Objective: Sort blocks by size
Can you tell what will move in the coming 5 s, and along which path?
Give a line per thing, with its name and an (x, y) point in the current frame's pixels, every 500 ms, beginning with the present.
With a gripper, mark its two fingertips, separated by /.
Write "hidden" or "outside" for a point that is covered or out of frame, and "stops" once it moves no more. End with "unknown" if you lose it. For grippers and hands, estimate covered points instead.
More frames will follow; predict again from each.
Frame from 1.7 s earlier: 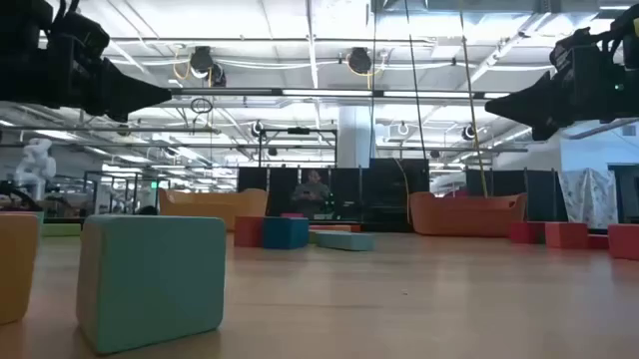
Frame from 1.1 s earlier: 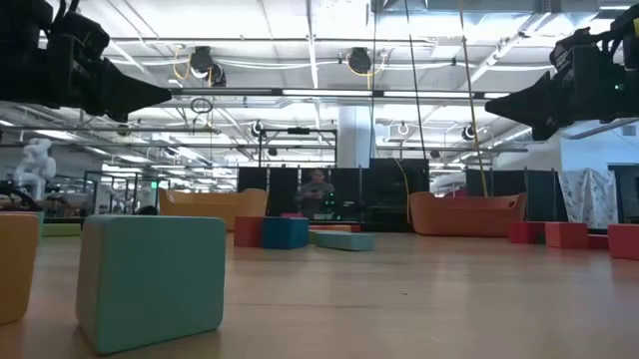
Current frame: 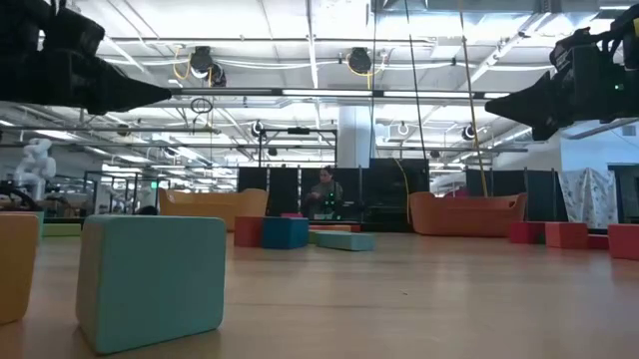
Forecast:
robot's left gripper: (169, 95)/(169, 95) (170, 92)/(169, 92) (169, 77)/(169, 77) (171, 83)/(171, 83) (189, 111)/(191, 103) (216, 105)/(220, 95) (255, 106)/(262, 101) (251, 123)/(257, 121) (252, 122)/(258, 119) (253, 121)/(258, 118) (254, 117)/(260, 113)
robot's right gripper: (485, 109)/(485, 109) (485, 106)/(485, 106) (486, 85)/(486, 86) (485, 85)/(484, 93) (480, 130)/(482, 138) (481, 127)/(485, 134) (483, 158)/(485, 156) (498, 189)/(490, 188) (501, 187)/(489, 182) (548, 184)/(533, 183) (546, 200)/(522, 197)

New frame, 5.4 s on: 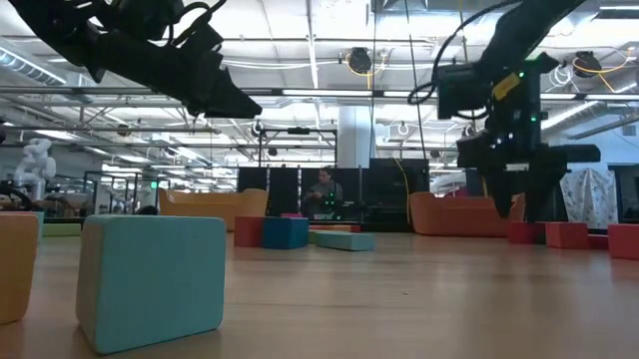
red rectangular block: (527, 232) (526, 232) (524, 232) (502, 218) (450, 183) (454, 187) hidden hidden hidden hidden hidden
robot's right gripper: (534, 223)/(509, 219) (532, 227)/(514, 224) (531, 235)/(518, 232) (498, 219)/(491, 217) (440, 180)/(440, 179) (440, 179)/(445, 178) (449, 208)/(455, 206) (451, 225)/(458, 222) (459, 226)/(461, 222) (478, 224)/(476, 217) (469, 188)/(470, 182)

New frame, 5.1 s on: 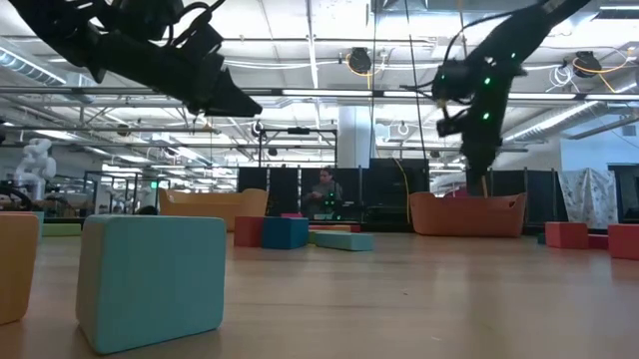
long red block: (633, 242) (633, 242) (633, 242) (633, 242) (633, 242) (632, 242) (630, 242) (603, 225) (550, 197) (509, 192) (483, 193)
robot's left gripper: (255, 113)/(262, 109) (256, 112)/(262, 108) (255, 114)/(261, 110) (254, 118)/(260, 114) (260, 138)/(265, 134) (267, 126)/(271, 121) (267, 126)/(272, 121) (267, 126)/(272, 121) (267, 126)/(272, 121) (267, 125)/(271, 122) (265, 128)/(270, 126)
robot's right gripper: (475, 185)/(476, 180) (515, 177)/(520, 180) (550, 170)/(554, 171) (589, 170)/(592, 172) (624, 201)/(627, 195) outside (635, 239)/(633, 235) (597, 219)/(591, 218) (528, 187)/(524, 185) (492, 185)/(490, 182) (474, 189)/(475, 186)

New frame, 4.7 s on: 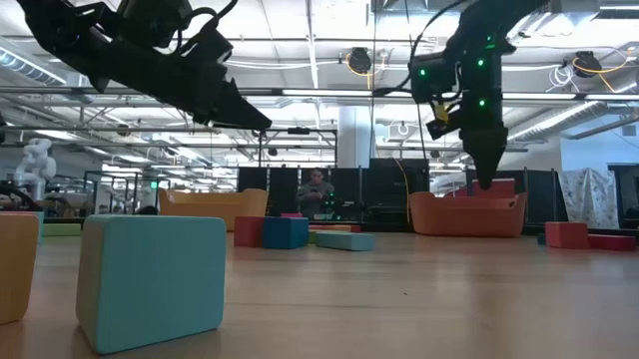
long red block: (493, 189) (476, 196) hidden hidden hidden hidden hidden hidden hidden hidden hidden
robot's left gripper: (266, 126)/(271, 124) (265, 128)/(270, 127) (262, 133)/(268, 132) stops
robot's right gripper: (486, 188)/(485, 184) (462, 188)/(463, 185) (468, 209)/(467, 206) (483, 222)/(480, 218) (480, 224)/(477, 221) (484, 222)/(480, 216) (482, 209)/(479, 204) (485, 204)/(481, 199) (475, 187)/(473, 182) (447, 206)/(448, 204) (479, 215)/(478, 214)

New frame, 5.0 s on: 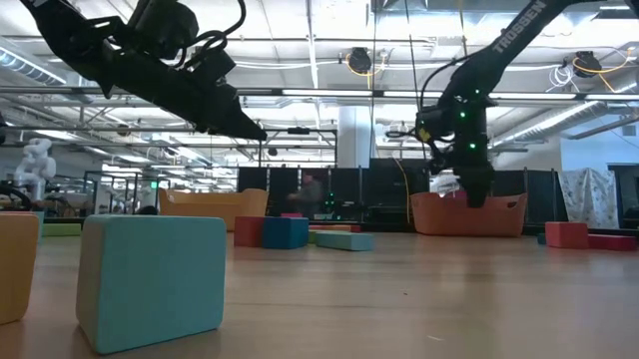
robot's right gripper: (479, 215)/(478, 214) (443, 212)/(443, 211) (465, 224)/(464, 223) (477, 208)/(477, 207) (458, 218)/(458, 218) (469, 221)/(469, 219) (478, 207)/(478, 205) (499, 210)/(499, 209) (491, 212)/(491, 210) (477, 188)/(477, 187) (508, 154)/(509, 154)

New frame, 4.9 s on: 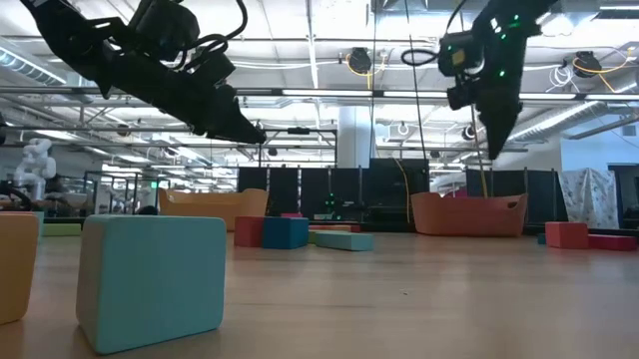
robot's right gripper: (495, 158)/(496, 158) (562, 136)/(561, 137) outside outside outside outside outside outside outside outside outside

